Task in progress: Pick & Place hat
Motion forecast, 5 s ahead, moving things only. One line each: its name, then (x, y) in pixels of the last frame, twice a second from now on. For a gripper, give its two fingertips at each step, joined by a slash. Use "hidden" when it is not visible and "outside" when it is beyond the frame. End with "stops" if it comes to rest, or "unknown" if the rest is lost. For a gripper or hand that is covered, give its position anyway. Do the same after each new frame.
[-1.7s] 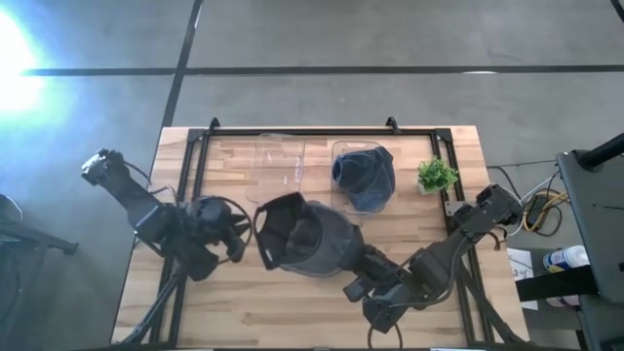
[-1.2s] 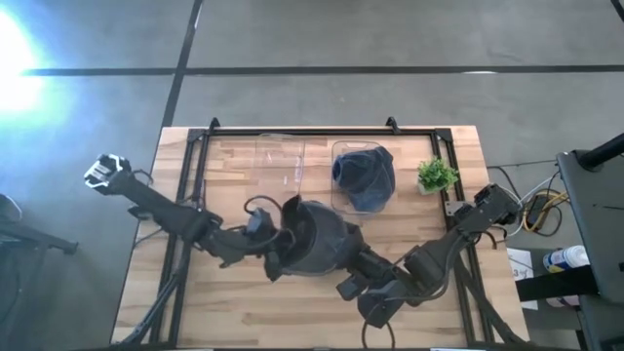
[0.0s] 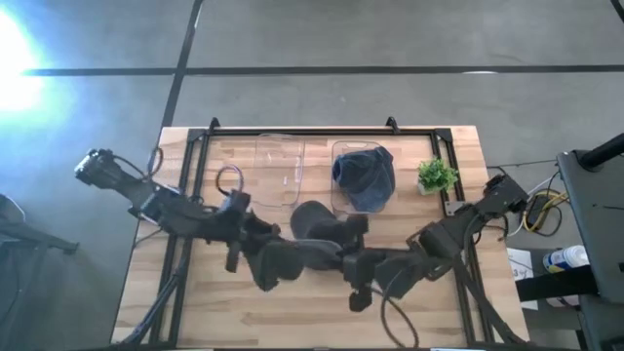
faded charcoal cap: (297, 257) (293, 230) (290, 203) (286, 175) (303, 148) (283, 155) (282, 155) (281, 162) (281, 166) (282, 175) (282, 175)
robot's left gripper: (279, 232)/(279, 239) (254, 203)/(254, 210) (263, 208)/(262, 217) (233, 159)/(237, 167) (240, 176)/(244, 183) (236, 184)/(239, 190) (223, 183)/(224, 189) (218, 183)/(219, 189) (218, 182)/(219, 190) (218, 180)/(219, 187) (244, 214)/(244, 221)
robot's right gripper: (321, 257)/(321, 257) (312, 263)/(312, 263) (293, 231)/(293, 231) (308, 197)/(308, 197) (311, 171)/(312, 171) (289, 174)/(289, 174) (283, 172)/(283, 172) (280, 173)/(280, 173) (265, 192)/(273, 194) (278, 218)/(287, 213) (336, 258)/(340, 247)

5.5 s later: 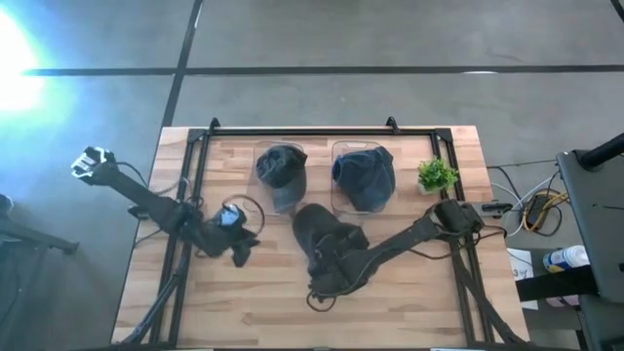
black baseball cap: (330, 240) (327, 279) (334, 289) (334, 289) (337, 289) (339, 290) (331, 289) (321, 263) (305, 229) (300, 236) (304, 248)
robot's left gripper: (257, 235)/(260, 241) (262, 256)/(265, 262) (278, 279)/(281, 283) (284, 281)/(288, 283) (293, 283)/(298, 286) (305, 288)/(308, 292) (313, 287)/(314, 291) (315, 282)/(315, 282) (284, 248)/(284, 248) (280, 251)/(280, 251) (281, 265)/(281, 265)
robot's right gripper: (327, 247)/(335, 241) (331, 301)/(334, 292) (340, 302)/(342, 293) (338, 301)/(341, 292) (336, 303)/(338, 294) (333, 299)/(335, 290) (327, 297)/(329, 288) (365, 281)/(370, 273) (386, 251)/(394, 244) (359, 245)/(364, 239) (316, 256)/(319, 252)

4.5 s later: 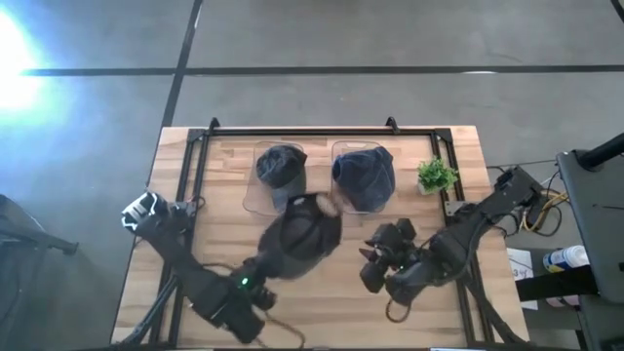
black baseball cap: (300, 236) (304, 248) (308, 260) (309, 265) (310, 270) (308, 272) (320, 257) (298, 222) (276, 190) (256, 159) (242, 138)
robot's left gripper: (280, 251)/(280, 251) (281, 265)/(281, 265) (287, 272)/(287, 272) (285, 270)/(285, 270) (288, 282)/(288, 282) (300, 279)/(300, 279) (300, 273)/(300, 273) (280, 242)/(280, 242) (279, 206)/(279, 206) (236, 163)/(236, 163) (221, 150)/(221, 150)
robot's right gripper: (359, 245)/(364, 239) (316, 256)/(319, 252) (308, 255)/(310, 252) (363, 237)/(366, 234) (344, 249)/(346, 248) (310, 277)/(312, 275) (329, 250)/(332, 246) (367, 184)/(371, 181) (372, 203)/(376, 201) (321, 208)/(323, 206) (258, 187)/(262, 184)

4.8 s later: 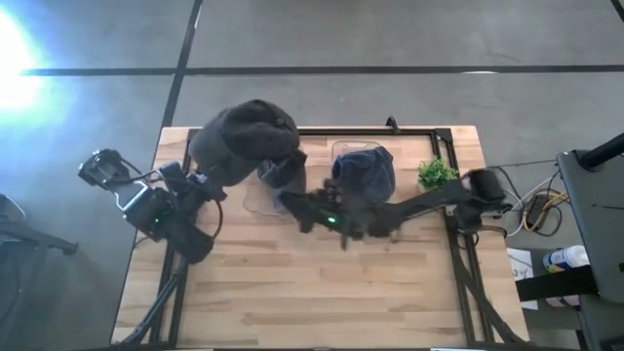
black baseball cap: (244, 140) (238, 135) (233, 130) (227, 125) (222, 121) (231, 127) (234, 128) (243, 132) (260, 146) (274, 159) (272, 166)
robot's left gripper: (228, 157)/(229, 157) (217, 146)/(217, 146) (215, 143)/(215, 143) (213, 142)/(213, 142) (205, 135)/(205, 135) (214, 142)/(214, 142) (217, 145)/(218, 145) (219, 160)/(227, 162) (219, 185)/(227, 191) (226, 197)/(234, 203) (227, 196)/(235, 202)
robot's right gripper: (281, 196)/(284, 194) (234, 174)/(238, 170) (225, 163)/(227, 159) (225, 170)/(226, 165) (225, 173)/(228, 169) (228, 158)/(230, 154) (227, 159)/(228, 156) (229, 161)/(229, 161) (266, 161)/(266, 161) (276, 188)/(276, 188) (275, 204)/(275, 204)

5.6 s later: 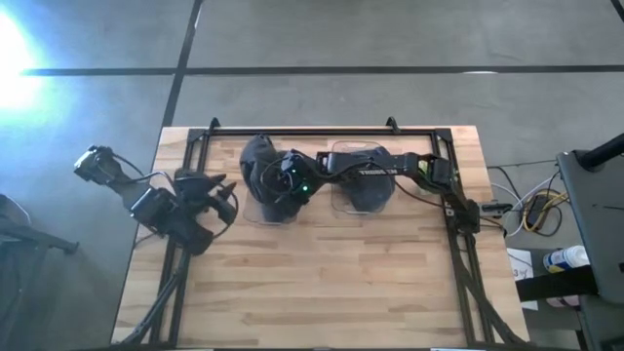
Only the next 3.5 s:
robot's left gripper: (227, 177)/(236, 183) (223, 154)/(234, 158) (244, 136)/(254, 140) (273, 153)/(280, 158) (266, 125)/(273, 131) (239, 154)/(239, 159) (227, 171)/(225, 175) (233, 194)/(224, 202)
robot's right gripper: (281, 214)/(284, 211) (289, 214)/(293, 208) (296, 212)/(301, 204) (305, 218)/(311, 210) (307, 218)/(313, 209) (314, 197)/(319, 186) (359, 233)/(362, 225) (377, 245)/(373, 237)

